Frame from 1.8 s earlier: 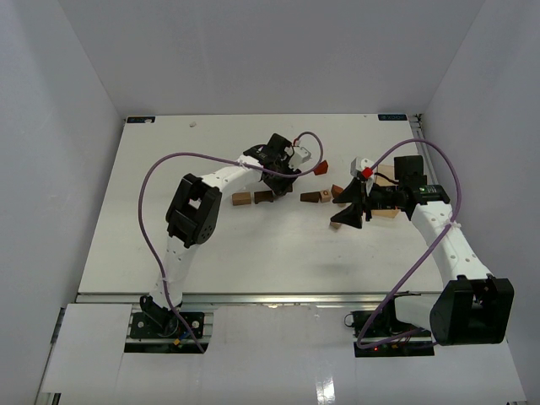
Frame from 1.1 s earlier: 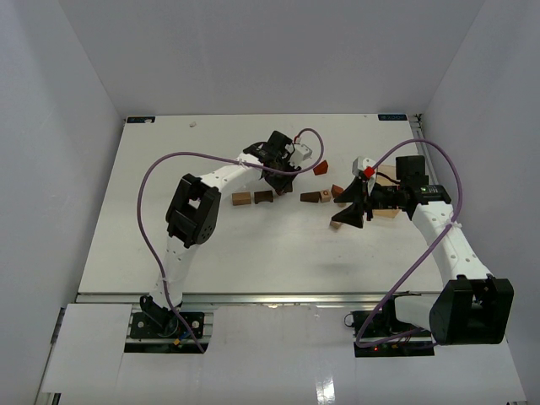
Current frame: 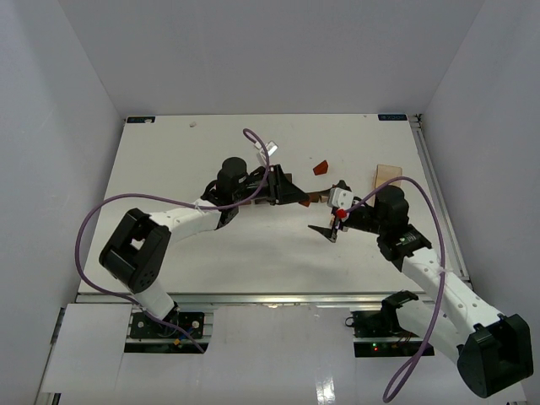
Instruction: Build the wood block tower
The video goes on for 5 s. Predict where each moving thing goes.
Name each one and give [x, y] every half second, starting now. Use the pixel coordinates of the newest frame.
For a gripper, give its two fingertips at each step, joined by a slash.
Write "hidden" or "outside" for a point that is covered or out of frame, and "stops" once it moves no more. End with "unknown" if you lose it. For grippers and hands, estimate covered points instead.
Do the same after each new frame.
small red-brown cube: [305, 202] [306, 201] [308, 202] [309, 202] [310, 201] [313, 202] [316, 203] hidden hidden hidden [330, 213]
robot's left gripper: [306, 197]/[309, 197] [307, 196]/[310, 196] [308, 198]/[310, 197] [310, 195]/[313, 195] [310, 196]/[313, 195] [306, 194]/[313, 193] [266, 168]/[280, 172] [226, 189]/[248, 202] [220, 196]/[242, 209] stops
robot's right gripper: [308, 224]/[317, 193] [305, 219]/[315, 192] [304, 206]/[311, 185] [304, 206]/[310, 188] [305, 204]/[309, 191] [306, 204]/[309, 194] [321, 209]/[326, 200] [323, 214]/[328, 207] [324, 215]/[330, 209] [324, 218]/[335, 208] [317, 196]/[324, 180]

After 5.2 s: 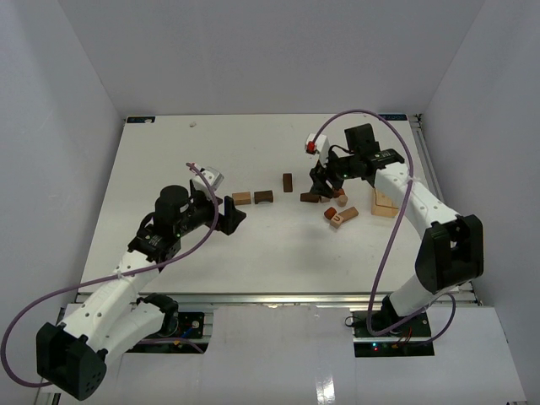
light wooden letter cube: [326, 196] [326, 196] [326, 196] [326, 196] [326, 196] [326, 195] [325, 194] [307, 191] [289, 194] [284, 198] [283, 196]
robot's right gripper: [310, 192]/[316, 178] [312, 199]/[310, 179] [323, 195]/[318, 179] [325, 196]/[320, 183] [326, 197]/[321, 185] [326, 198]/[322, 189] [326, 197]/[323, 190] [317, 184]/[315, 176] [286, 198]/[286, 190] [282, 194]/[282, 187] [282, 194]/[282, 186]

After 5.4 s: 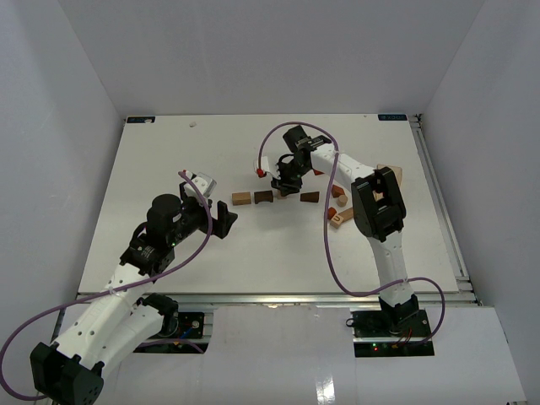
robot's left gripper: [213, 201]/[237, 214] [213, 201]/[236, 214] [213, 201]/[236, 214] [213, 201]/[236, 214] [212, 201]/[236, 214] [212, 201]/[236, 214] [213, 199]/[237, 212] [249, 180]/[271, 187] [275, 167]/[293, 171] [275, 173]/[293, 177] [281, 174]/[291, 176]
robot's right gripper: [282, 195]/[280, 188] [281, 196]/[280, 188] [281, 196]/[280, 189] [281, 197]/[280, 189] [281, 197]/[280, 190] [282, 201]/[281, 187] [292, 170]/[298, 149] [324, 185]/[336, 166] [337, 186]/[350, 168] stops

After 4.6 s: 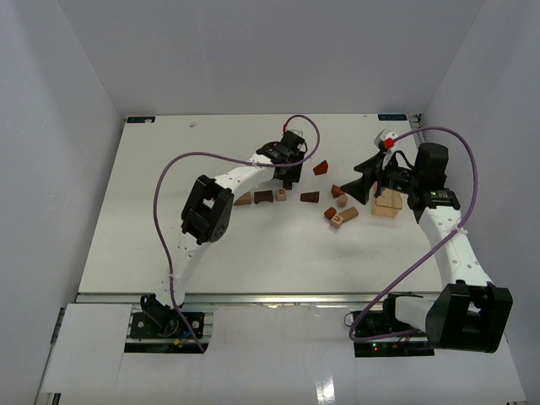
dark brown wedge block: [288, 181] [285, 181] [290, 169] [287, 173] [288, 186] [289, 197] [286, 209] [275, 229] [268, 242] stops
robot's left gripper: [276, 174]/[293, 178] [282, 174]/[291, 176] [289, 161]/[297, 162] [277, 149]/[284, 150] [290, 175]/[293, 178] [295, 179]/[297, 183] [287, 203]/[290, 208] [272, 232]/[276, 239] [273, 235]/[276, 243] [272, 230]/[277, 244] [268, 228]/[274, 242]
robot's right gripper: [341, 186]/[354, 168] [341, 186]/[354, 169] [339, 193]/[349, 174] [332, 205]/[336, 184] [308, 212]/[308, 194] [300, 204]/[300, 188] [307, 210]/[309, 184] [320, 219]/[324, 191] [323, 221]/[328, 193] stops

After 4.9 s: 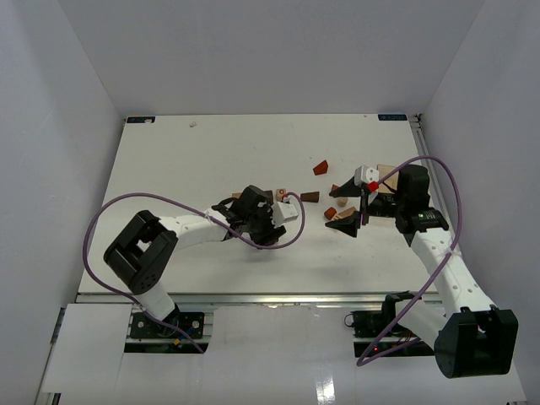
dark brown wedge block: [267, 242] [267, 240] [260, 231] hidden hidden [241, 196] stops
robot's left gripper: [268, 228]/[274, 243] [269, 231]/[273, 239] [264, 223]/[267, 231] [249, 192]/[251, 202] [246, 190]/[247, 198] [245, 189]/[245, 197] stops

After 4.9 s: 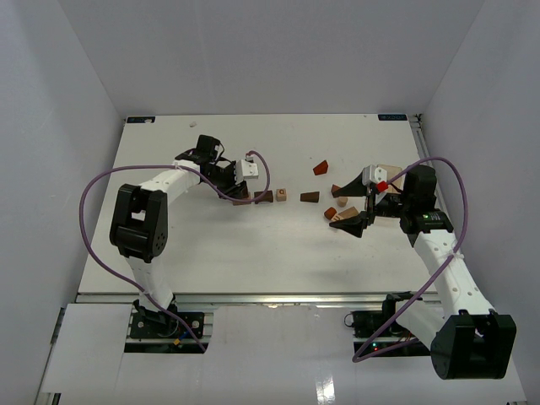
robot's left gripper: [241, 188]/[242, 196] [242, 188]/[243, 196] [242, 189]/[243, 197] [242, 189]/[243, 197] [242, 189]/[243, 198] [241, 182]/[244, 205] [239, 170]/[248, 193] [225, 204]/[242, 220] [217, 199]/[237, 211] [211, 197]/[233, 207] [211, 197]/[233, 207]
robot's right gripper: [329, 222]/[333, 193] [329, 222]/[333, 193] [329, 221]/[333, 193] [329, 221]/[333, 193] [329, 221]/[333, 193] [330, 221]/[334, 193] [330, 223]/[334, 194] [339, 225]/[338, 197] [340, 230]/[346, 207] [332, 226]/[341, 206] [334, 224]/[341, 211]

